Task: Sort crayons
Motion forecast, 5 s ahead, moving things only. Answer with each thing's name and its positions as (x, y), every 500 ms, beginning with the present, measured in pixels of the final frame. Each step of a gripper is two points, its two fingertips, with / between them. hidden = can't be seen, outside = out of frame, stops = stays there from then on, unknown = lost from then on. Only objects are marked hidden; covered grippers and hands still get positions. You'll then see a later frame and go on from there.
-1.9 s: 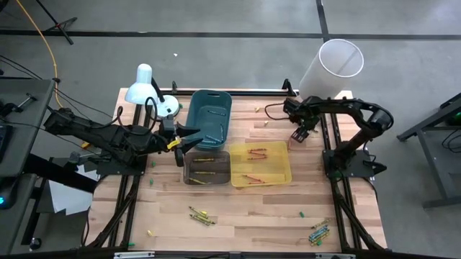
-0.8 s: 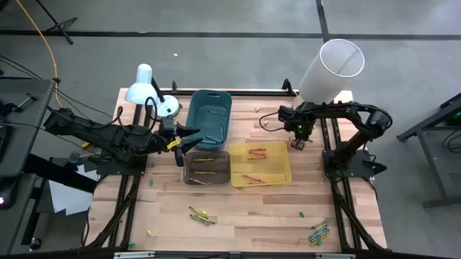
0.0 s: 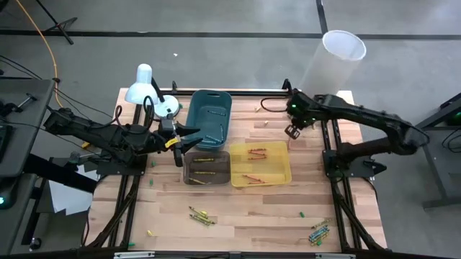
yellow crayon: hidden (275, 129) (254, 133) (226, 170) (198, 206) (195, 215) (193, 221) (194, 227) (191, 232) stops
robot's left gripper: (200, 130)/(202, 138) (200, 130)/(203, 138) (200, 129)/(203, 138) (200, 128)/(203, 137) (181, 109)/(183, 119) (179, 109)/(181, 118) (179, 109)/(181, 118) (179, 109)/(181, 118) (180, 125)/(179, 134) (177, 180)/(175, 188) (141, 244)/(138, 251)
robot's right gripper: (294, 123)/(294, 123) (276, 132)/(276, 132) (254, 138)/(254, 138) (217, 186)/(217, 186) (203, 213)/(203, 213) (198, 231)/(198, 231) (198, 226)/(198, 225) (196, 225)/(198, 220) (214, 203)/(213, 196) (231, 182)/(230, 175) (243, 168)/(242, 161)

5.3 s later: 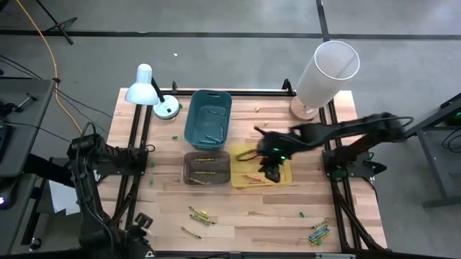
robot's left gripper: (144, 241)/(140, 247) (151, 233)/(147, 238) (150, 228)/(146, 233) (152, 232)/(148, 236) (151, 232)/(149, 234) (153, 231)/(153, 231) (171, 233)/(171, 233) (187, 241)/(187, 241) (190, 233)/(190, 233) (198, 219)/(198, 219) (189, 237)/(189, 237)

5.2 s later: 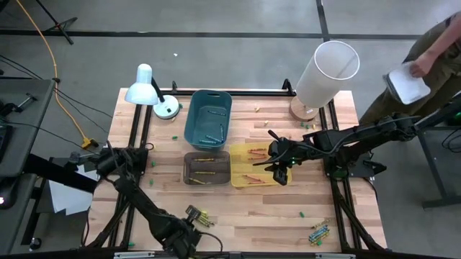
robot's left gripper: (190, 230)/(190, 230) (194, 226)/(194, 226) (193, 227)/(191, 229) (190, 219)/(186, 224) (201, 185)/(202, 191) (209, 151)/(210, 158) (199, 136)/(199, 143) (198, 134)/(199, 140) (197, 131)/(198, 137) stops
robot's right gripper: (266, 169)/(267, 163) (266, 169)/(267, 163) (266, 169)/(267, 163) (266, 169)/(267, 163) (273, 169)/(275, 164) (291, 190)/(294, 186) (319, 217)/(320, 210) (326, 223)/(324, 215) (330, 225)/(327, 218) (328, 220)/(328, 219) (328, 220)/(328, 220)

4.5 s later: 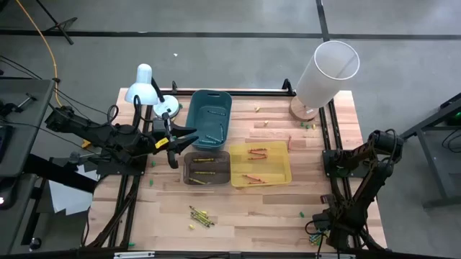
yellow crayon: hidden hidden hidden hidden (251, 202) (218, 216) (190, 227) hidden hidden hidden (200, 223)
robot's left gripper: (197, 130)/(198, 136) (197, 130)/(198, 136) (197, 130)/(198, 136) (197, 130)/(198, 136) (197, 129)/(198, 136) (192, 118)/(194, 125) (188, 123)/(190, 130) (184, 138)/(183, 146) stops
robot's right gripper: (328, 220)/(328, 219) (328, 220)/(328, 220) (326, 223)/(326, 223) (298, 207)/(298, 207) (257, 198)/(257, 198) (219, 227)/(219, 227) (197, 230)/(197, 230) (204, 235)/(204, 235) (205, 229)/(205, 229) (203, 231)/(205, 228) (207, 220)/(208, 216)

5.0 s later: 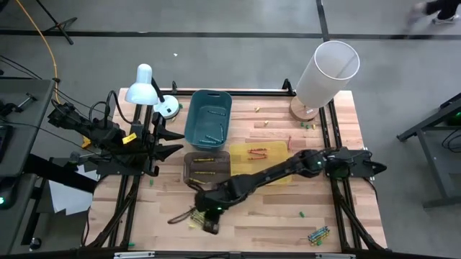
robot's left gripper: (184, 137)/(184, 145) (184, 132)/(184, 140) (183, 124)/(184, 131) (185, 127)/(186, 134) (186, 127)/(187, 134) (185, 126)/(187, 133) (185, 127)/(187, 133) (185, 126)/(187, 133) (185, 126)/(186, 132) (186, 126)/(187, 133) (206, 125)/(208, 132)
robot's right gripper: (207, 220)/(208, 216) (268, 208)/(269, 202) (314, 227)/(315, 223) (314, 237)/(312, 232) (313, 235)/(311, 230) (311, 229)/(310, 224) (312, 229)/(311, 224) (312, 225)/(312, 225) (299, 190)/(299, 190) (256, 157)/(256, 157) (241, 139)/(241, 139)

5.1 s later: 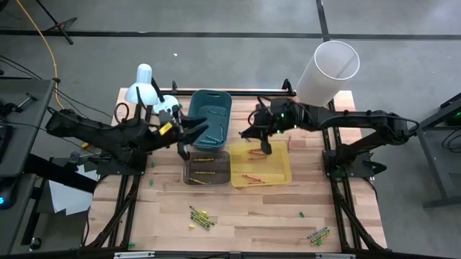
robot's left gripper: (207, 119)/(209, 125) (202, 100)/(204, 106) (173, 93)/(174, 100) (175, 96)/(176, 103) (177, 98)/(178, 105) (177, 98)/(177, 105) (177, 99)/(177, 106) (178, 100)/(179, 107) (178, 97)/(180, 103) stops
robot's right gripper: (242, 136)/(242, 136) (234, 124)/(234, 124) (201, 120)/(201, 120) (202, 123)/(202, 123) (203, 123)/(204, 123) (197, 116)/(203, 112) (219, 112)/(222, 105) (234, 116)/(236, 109) (258, 139)/(263, 133) (273, 142)/(280, 142) (290, 134)/(298, 137)

